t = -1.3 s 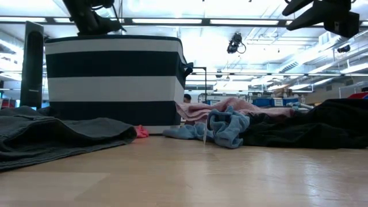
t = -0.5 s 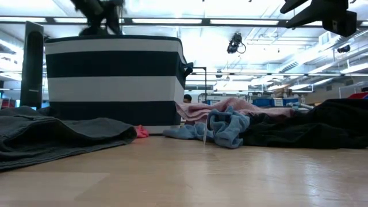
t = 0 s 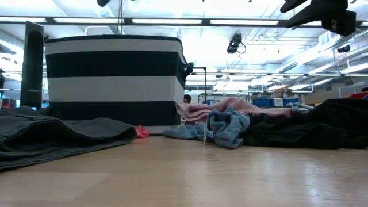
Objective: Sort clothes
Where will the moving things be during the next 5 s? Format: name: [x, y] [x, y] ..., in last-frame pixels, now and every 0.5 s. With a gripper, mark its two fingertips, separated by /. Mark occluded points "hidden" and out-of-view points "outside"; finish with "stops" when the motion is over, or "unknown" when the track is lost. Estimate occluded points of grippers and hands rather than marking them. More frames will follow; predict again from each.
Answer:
red sock: [131, 131] [131, 131] [131, 131] [132, 130] [139, 123] [146, 117] [154, 48] [146, 6] [128, 6] hidden hidden
robot's left gripper: outside [149, 15]/[152, 4] [125, 80]/[134, 76] [114, 120]/[126, 118] [110, 138]/[122, 136] [139, 120]/[140, 120] [149, 39]/[149, 39] outside outside [104, 24]/[104, 24] [99, 57]/[100, 57]
robot's right gripper: [282, 14]/[285, 27] [281, 12]/[284, 25] [281, 9]/[285, 23] [282, 5]/[285, 19] [282, 3]/[285, 18] [278, 5]/[281, 20] [274, 8]/[277, 22] [264, 6]/[267, 19] [258, 0]/[261, 14] [258, 1]/[261, 15] [256, 3]/[259, 16]

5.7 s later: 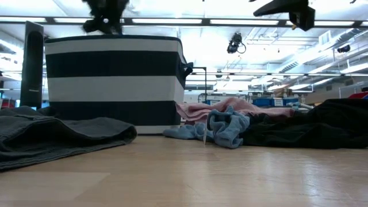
black garment: [294, 132] [294, 132] [294, 132] [294, 132] [294, 132] [294, 132] [294, 132] [293, 132] [276, 115] [236, 71] [195, 42]
robot's left gripper: [117, 42]/[123, 38] [134, 9]/outside [116, 2]/outside [103, 35]/[98, 27] [97, 58]/[91, 51] [85, 58]/[79, 51] [86, 55]/[82, 46] stops
robot's right gripper: [251, 3]/[254, 16] outside/[240, 8] [251, 23]/[251, 31] [224, 63]/[227, 70] [222, 86]/[229, 88] [244, 104]/[252, 104] [249, 128]/[257, 128] [261, 139]/[262, 139] [259, 72]/[259, 72] [240, 25]/[240, 25] [202, 5]/[202, 5]

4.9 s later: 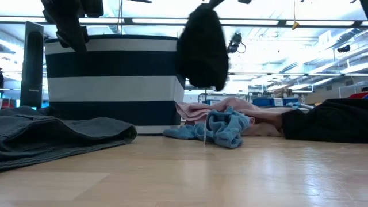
black garment: [203, 51] [162, 9] [147, 46] hidden hidden hidden hidden hidden hidden hidden hidden
robot's right gripper: [210, 10]/[210, 10] outside [151, 16]/[151, 16] [159, 49]/[159, 49] [156, 44]/[161, 50] [178, 26]/[183, 33] [222, 19]/[227, 23] [255, 29]/[264, 32] [306, 62]/[325, 61] [334, 99]/outside [350, 145]/outside

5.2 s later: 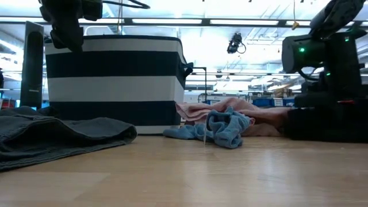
black garment with white label: [332, 124] [301, 94] [269, 64] [237, 35] [201, 41] [165, 48] hidden hidden hidden hidden hidden
striped fabric basket: [116, 85] [116, 85] [116, 85] [116, 85] [116, 85] [116, 85] [120, 84] [125, 83] stops
robot's left gripper: [82, 55]/[81, 45] [83, 55]/[83, 45] [84, 55]/[83, 45] [84, 55]/[82, 45] [84, 55]/[82, 45] [84, 55]/[82, 45] [83, 55]/[83, 45] [84, 55]/[84, 46] [84, 55]/[84, 46] [86, 56]/[86, 47] [91, 53]/[91, 43]
robot's right gripper: [342, 142]/[367, 138] [321, 119]/[326, 119] [279, 51]/[283, 52] [239, 13]/[243, 15] outside [154, 23]/[156, 25] [156, 67]/[158, 69] [169, 59]/[173, 62] [165, 46]/[176, 56] [191, 23]/[201, 32] [226, 19]/[238, 25]

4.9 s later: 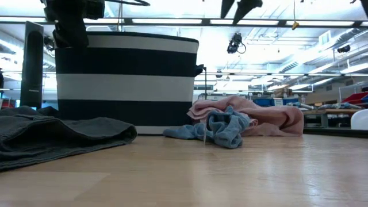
dark gray shorts: [49, 136] [49, 136] [49, 136] [49, 136] [49, 136] [49, 136] [49, 136] [49, 136] [49, 137] [60, 136] [60, 137]
robot's left gripper: [88, 55]/[88, 45] [93, 52]/[93, 43] [99, 50]/[97, 40] [98, 60]/[93, 49] [102, 58]/[94, 36] [70, 80]/[59, 70] [22, 91]/[32, 87] outside outside outside [14, 90]/[16, 89]
robot's right gripper: [223, 19]/[234, 25] [237, 50]/[249, 55] [233, 66]/[243, 72] [234, 59]/[245, 68] [235, 55]/[248, 63] [237, 50]/[251, 59] [239, 48]/[250, 57] [240, 47]/[250, 56] [241, 46]/[249, 56] [242, 45]/[250, 55] [266, 75]/[273, 83]

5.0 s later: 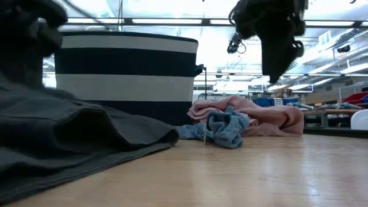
dark gray shorts: [60, 137] [75, 85] [88, 42] [92, 35] [96, 27] [98, 37] [99, 58] hidden hidden hidden hidden
robot's left gripper: [14, 90]/[16, 89] [68, 20]/[70, 18] outside outside outside [118, 3]/[119, 3] [126, 35]/[126, 34] [120, 77]/[120, 77] [116, 104]/[116, 104] [126, 102]/[127, 102] [129, 66]/[132, 64]
robot's right gripper: [266, 75]/[273, 83] [270, 80]/[277, 89] [274, 78]/[280, 88] [268, 74]/[274, 86] [259, 72]/[268, 84] [247, 66]/[258, 79] [243, 62]/[255, 77] [240, 61]/[253, 76] stops

